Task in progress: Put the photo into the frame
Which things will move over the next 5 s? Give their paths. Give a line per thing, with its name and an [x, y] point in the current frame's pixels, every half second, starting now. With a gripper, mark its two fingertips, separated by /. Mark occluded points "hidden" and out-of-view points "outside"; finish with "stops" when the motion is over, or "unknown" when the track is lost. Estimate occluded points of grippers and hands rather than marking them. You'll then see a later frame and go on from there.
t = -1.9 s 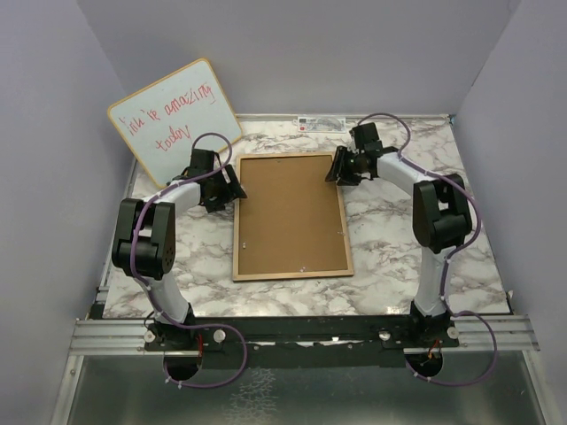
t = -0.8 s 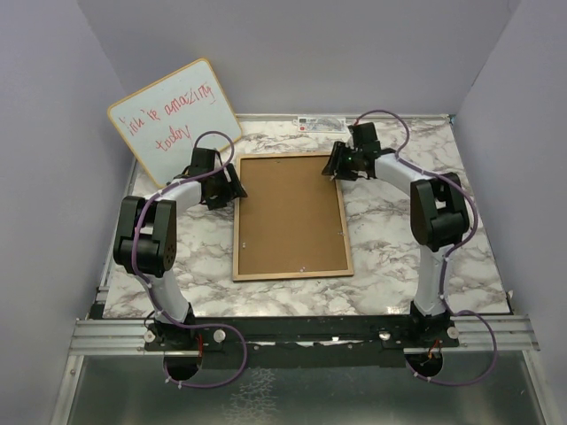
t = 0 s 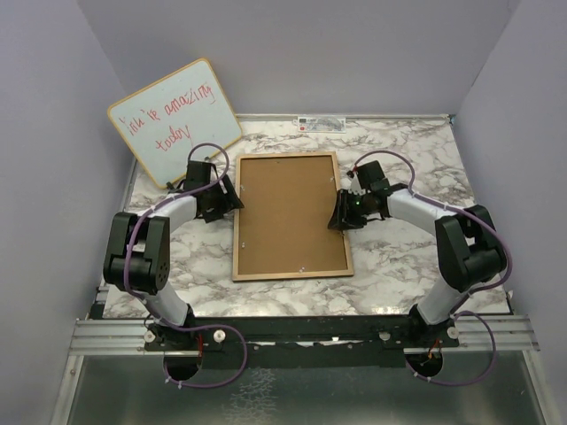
wooden picture frame: [291, 216] [289, 217] [288, 217] [289, 217] [294, 218] [303, 218] [303, 218] [303, 218] [301, 218] [302, 218] [306, 217]
robot's left gripper: [224, 216]/[243, 206] [227, 217]/[244, 207] [232, 218]/[248, 207] [233, 219]/[249, 208] [240, 224]/[252, 217] [251, 233]/[262, 227] [251, 235]/[262, 229] [251, 235]/[262, 229] [250, 234]/[260, 228] [249, 234]/[259, 228] [250, 241]/[260, 234]
robot's right gripper: [330, 226]/[339, 228] [332, 230]/[341, 231] [328, 239]/[337, 241] [322, 234]/[332, 235] [302, 265]/[314, 263] [309, 264]/[320, 262] [321, 270]/[335, 270] [315, 267]/[328, 268] [309, 268]/[321, 269] [304, 267]/[317, 270] [303, 260]/[315, 270]

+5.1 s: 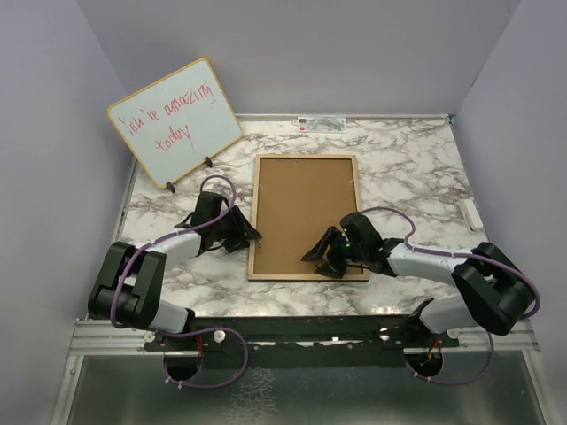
robot's right gripper: [303, 259]/[314, 270] [303, 248]/[315, 260] [307, 241]/[318, 245] [307, 261]/[314, 263] [311, 259]/[321, 261] [326, 241]/[338, 245] [339, 233]/[348, 236] [349, 234]/[357, 236] [354, 232]/[361, 234] [354, 233]/[362, 234] [359, 227]/[367, 227]

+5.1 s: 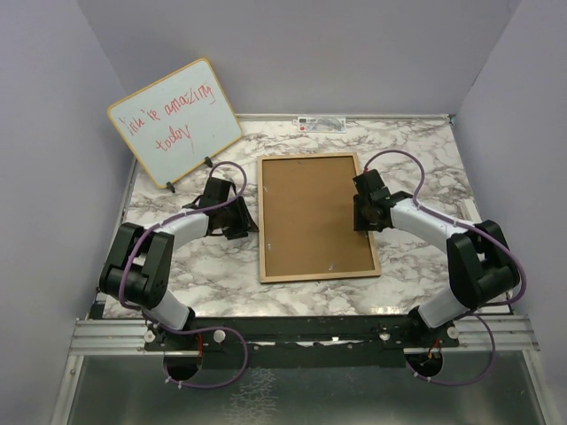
wooden picture frame: [315, 217] [315, 217] [315, 217] [315, 216] [315, 216] [311, 221] [308, 230] stops
robot's left gripper: [248, 235]/[258, 230] [250, 234]/[262, 229] [252, 235]/[263, 230] [251, 234]/[263, 229] [249, 220]/[267, 214] [256, 212]/[267, 208] [247, 232]/[264, 227] [242, 227]/[255, 223] [245, 223]/[256, 219] stops
robot's right gripper: [358, 227]/[366, 227] [357, 235]/[367, 236] [360, 235]/[367, 235] [359, 222]/[370, 223] [352, 204]/[376, 210] [346, 216]/[363, 219] [349, 221]/[368, 226] [341, 185]/[352, 188] [336, 182]/[345, 185] [338, 188]/[347, 190] [340, 191]/[349, 193]

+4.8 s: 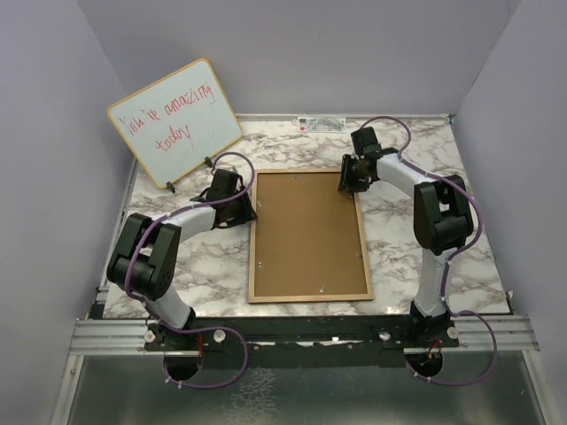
robot's left gripper: [246, 220]/[256, 217] [246, 220]/[256, 216] [247, 219]/[256, 216] [247, 219]/[256, 216] [247, 219]/[256, 216] [247, 219]/[256, 216] [244, 217]/[255, 214] [247, 198]/[262, 194] stops
robot's right gripper: [340, 190]/[349, 191] [342, 194]/[350, 196] [342, 194]/[350, 196] [335, 193]/[344, 194] [339, 199]/[348, 200] [343, 199]/[351, 199] [331, 186]/[339, 187] [298, 169]/[307, 172] [287, 177]/[295, 179] stops

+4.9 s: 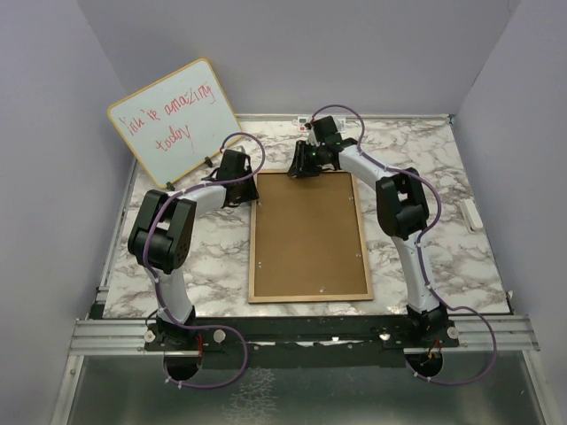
robot's left gripper: [249, 197]/[257, 195] [251, 197]/[259, 195] [251, 197]/[260, 195] [245, 192]/[255, 189] [243, 222]/[252, 219] stops
robot's right gripper: [288, 175]/[296, 176] [286, 174]/[293, 176] [287, 174]/[296, 176] [287, 166]/[295, 169] [259, 199]/[266, 201] [255, 200]/[263, 201] [250, 198]/[257, 199] [249, 202]/[255, 203] stops

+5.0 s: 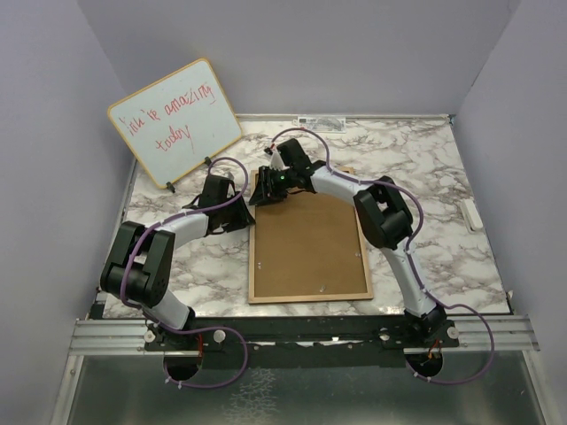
wooden picture frame: [308, 235] [308, 235] [308, 235] [308, 235] [308, 235] [308, 235] [325, 229] stops
robot's left gripper: [247, 225]/[254, 222] [246, 224]/[254, 221] [247, 224]/[255, 221] [247, 224]/[255, 221] [243, 228]/[255, 223] [252, 242]/[259, 239] [269, 237]/[274, 233] [268, 240]/[274, 236] [268, 241]/[274, 237] [268, 238]/[274, 235] [261, 237]/[274, 231]
robot's right gripper: [251, 204]/[258, 204] [252, 199]/[259, 200] [250, 203]/[256, 204] [250, 203]/[256, 203] [267, 195]/[277, 198] [284, 229]/[293, 232] [284, 251]/[292, 255] [275, 258]/[283, 260] [271, 253]/[278, 255] [268, 252]/[275, 254] [283, 245]/[293, 246]

